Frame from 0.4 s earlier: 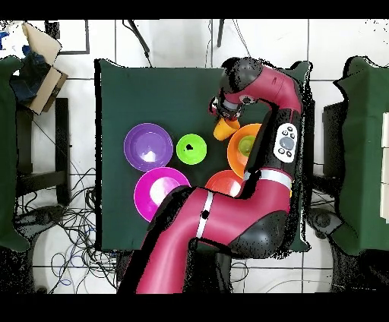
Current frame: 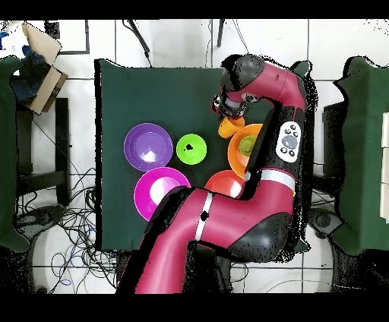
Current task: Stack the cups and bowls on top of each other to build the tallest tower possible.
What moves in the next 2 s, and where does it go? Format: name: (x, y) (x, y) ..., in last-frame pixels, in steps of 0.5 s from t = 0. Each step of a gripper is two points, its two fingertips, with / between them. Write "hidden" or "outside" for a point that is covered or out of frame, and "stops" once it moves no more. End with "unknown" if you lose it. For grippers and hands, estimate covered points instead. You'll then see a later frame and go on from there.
orange cup: (231, 126) (236, 119) (239, 103) (248, 107) hidden
gripper: (222, 120)/(222, 120) (227, 113)/(227, 113) (229, 97)/(229, 97) (233, 96)/(233, 96) (254, 106)/(254, 106)

